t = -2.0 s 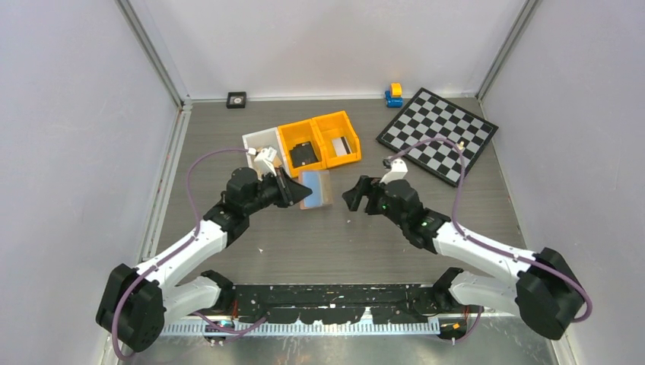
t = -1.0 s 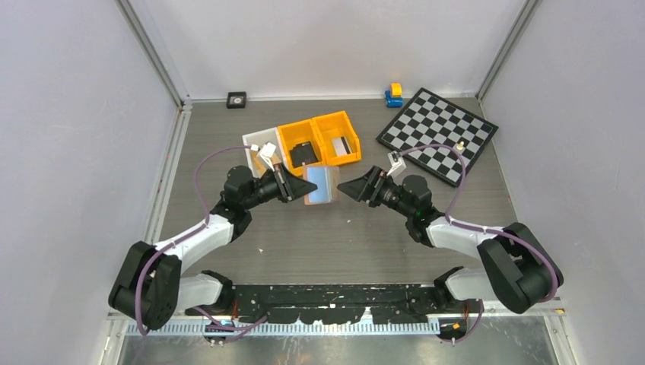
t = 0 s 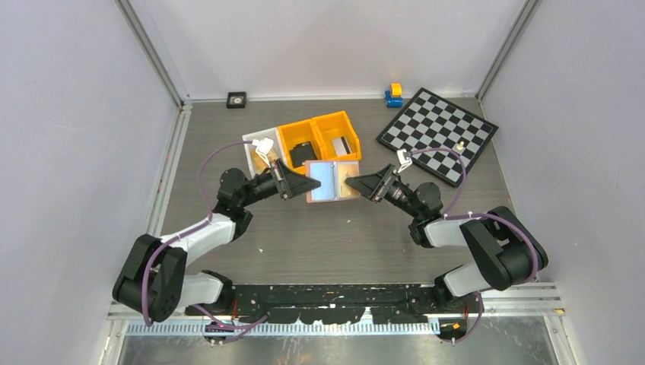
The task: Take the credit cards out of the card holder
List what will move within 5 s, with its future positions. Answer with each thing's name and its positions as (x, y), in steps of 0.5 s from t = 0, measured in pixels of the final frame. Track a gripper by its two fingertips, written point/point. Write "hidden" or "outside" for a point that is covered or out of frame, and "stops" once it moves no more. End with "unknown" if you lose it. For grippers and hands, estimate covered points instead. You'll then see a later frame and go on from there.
robot's left gripper: (320, 182)/(320, 182) (315, 185)/(315, 185) (275, 183)/(293, 177) (282, 190)/(300, 187) (293, 187)/(308, 188) (331, 196)/(333, 197) (327, 195)/(332, 194) (312, 190)/(326, 190) (303, 192)/(319, 189) (326, 195)/(330, 193) (326, 192)/(326, 191)

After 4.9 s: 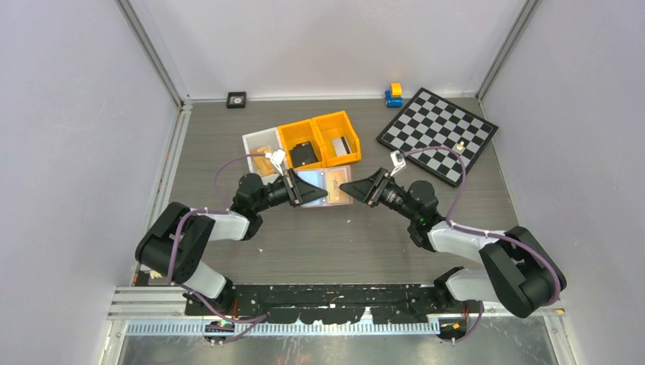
robot's left gripper: (326, 192)/(327, 191) (325, 192)/(326, 191) (325, 191)/(325, 191) (325, 191)/(326, 190) (313, 187)/(319, 183) (288, 183)/(301, 179) (289, 188)/(305, 184) (292, 186)/(306, 184) (303, 190)/(316, 196) (299, 185)/(316, 191) (322, 195)/(332, 198)
robot's right gripper: (341, 185)/(344, 186) (342, 185)/(345, 186) (343, 185)/(344, 185) (343, 187)/(343, 187) (349, 184)/(349, 184) (356, 185)/(356, 185) stops

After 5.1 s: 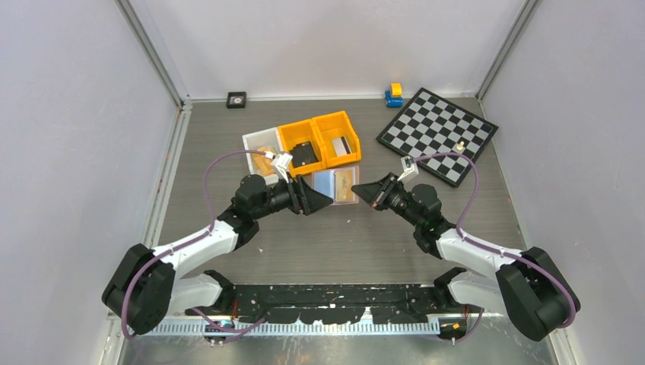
pink card holder with clear sleeves: (335, 187) (332, 187) (328, 187) (326, 185) (324, 184) (324, 183) (331, 184) (331, 187) (333, 184) (343, 182) (359, 183)
orange credit card: (344, 186) (341, 186) (338, 186) (336, 184) (334, 182) (332, 182) (330, 182) (334, 185) (333, 183) (322, 178) (296, 168)
robot's left gripper: (322, 196)/(332, 199) (324, 196)/(333, 198) (327, 196)/(333, 196) (328, 192)/(330, 192) (327, 187)/(328, 187) (326, 188)/(326, 188) (322, 185)/(322, 185) (328, 190)/(328, 190) (326, 188)/(326, 188) (318, 184)/(318, 184) (295, 174)/(295, 173)
robot's right gripper: (353, 187)/(354, 188) (350, 188)/(351, 188) (347, 188)/(347, 188) (345, 187)/(345, 187) (344, 184)/(344, 184) (346, 185)/(346, 185) (351, 184)/(352, 184) (343, 187)/(344, 188) (345, 185)/(345, 186) (349, 185)/(349, 185) (368, 186)/(369, 186)

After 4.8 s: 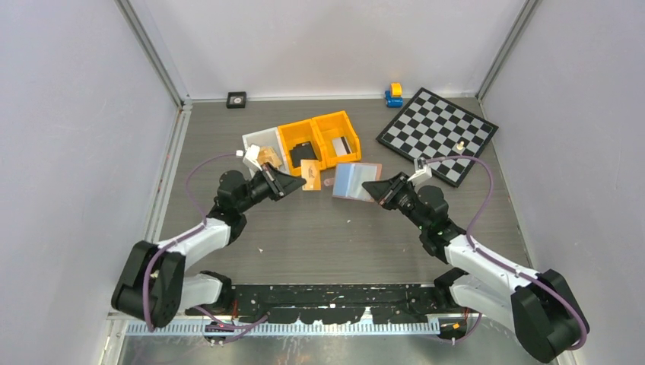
pink card holder with clear sleeves: (357, 181) (362, 184) (363, 184) (362, 184) (360, 186) (356, 186) (354, 186) (349, 180) (344, 172) stops
orange credit card: (310, 174) (270, 157) stops
robot's left gripper: (304, 180)/(304, 179) (271, 160)/(272, 160) (263, 160)/(263, 160) (262, 156)/(275, 148) (272, 162)/(294, 151) (295, 190)/(315, 182) (310, 186)/(327, 182) (290, 186)/(308, 179) (281, 186)/(301, 179) (293, 189)/(311, 183) (307, 192)/(323, 189)
robot's right gripper: (365, 184)/(366, 184) (369, 187)/(370, 187) (371, 186)/(372, 186) (371, 185)/(371, 185) (367, 188)/(368, 188) (362, 190)/(363, 190) (361, 187)/(362, 187) (359, 184)/(360, 185) (353, 175)/(354, 175) stops

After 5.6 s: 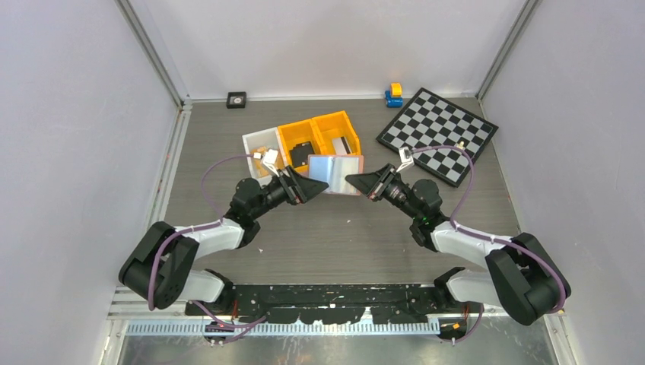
pink card holder with clear sleeves: (335, 174) (330, 178) (325, 180) stops
robot's right gripper: (347, 177)/(347, 177) (342, 180)/(342, 180) stops

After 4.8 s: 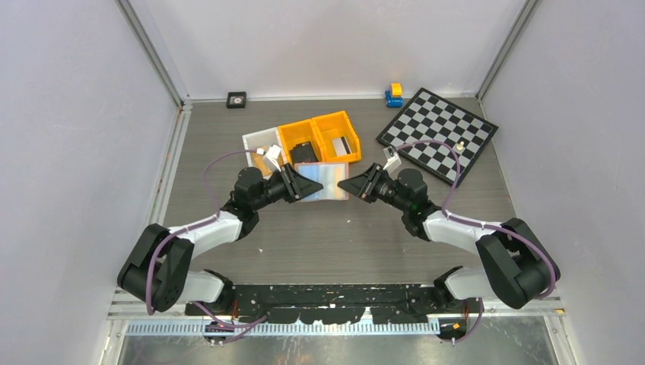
robot's left gripper: (319, 186)/(322, 185) (309, 186)/(318, 181) (297, 190)/(317, 188) (310, 193)/(333, 198) (306, 191)/(324, 194) (274, 191)/(294, 186) (296, 190)/(319, 191) (294, 191)/(314, 184) (311, 186)/(324, 180) (306, 186)/(313, 183) (306, 190)/(318, 182)

